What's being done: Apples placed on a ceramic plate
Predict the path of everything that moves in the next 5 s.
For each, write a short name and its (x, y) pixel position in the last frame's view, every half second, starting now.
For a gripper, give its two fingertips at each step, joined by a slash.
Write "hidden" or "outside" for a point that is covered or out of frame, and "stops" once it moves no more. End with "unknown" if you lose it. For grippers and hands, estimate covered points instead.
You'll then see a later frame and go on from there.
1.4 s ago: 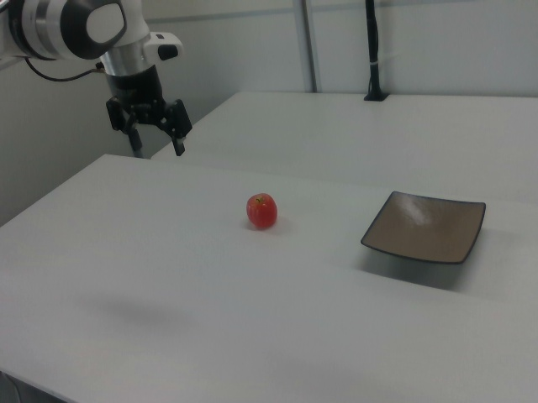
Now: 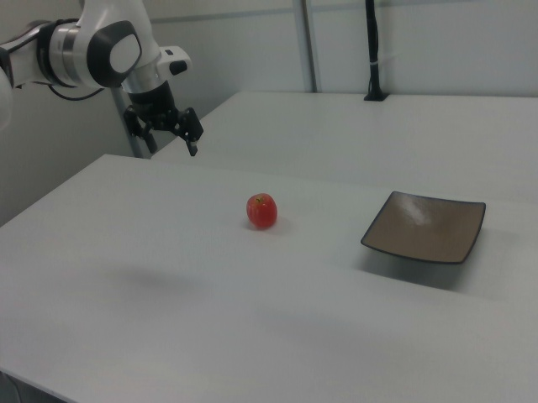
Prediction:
red apple: (261, 211) (261, 211) (261, 211) (261, 211) (262, 211) (262, 211) (263, 208) (263, 201) (269, 163) (316, 167) (366, 172)
gripper: (194, 154)/(157, 151) (224, 146)/(190, 142) (248, 163)/(216, 160) (269, 181)/(240, 179) (275, 196)/(246, 194) (278, 206)/(249, 206) (276, 208)/(254, 208) (276, 200)/(254, 201) (282, 160)/(260, 159) (308, 150)/(284, 150) (380, 162)/(350, 163)

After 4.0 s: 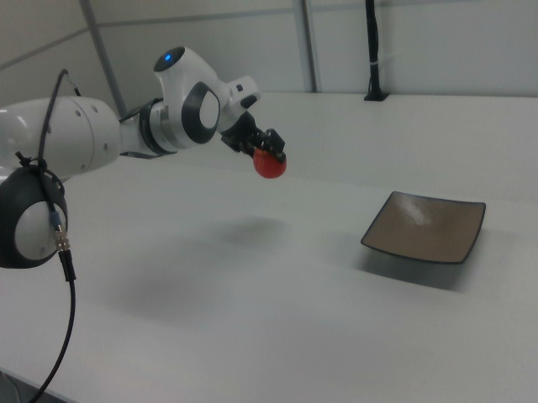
red apple: (269, 161) (319, 167) (368, 173) (397, 189) (409, 206) (414, 217) (416, 222) stops
gripper: (283, 158)/(260, 158) (311, 151)/(287, 150) (384, 163)/(354, 164) (417, 190)/(388, 189) (426, 208)/(397, 206) (430, 221)/(401, 218) (434, 217)/(397, 214) (410, 162)/(373, 161) (315, 132)/(284, 123) (209, 144)/(179, 133) (176, 155)/(145, 146)

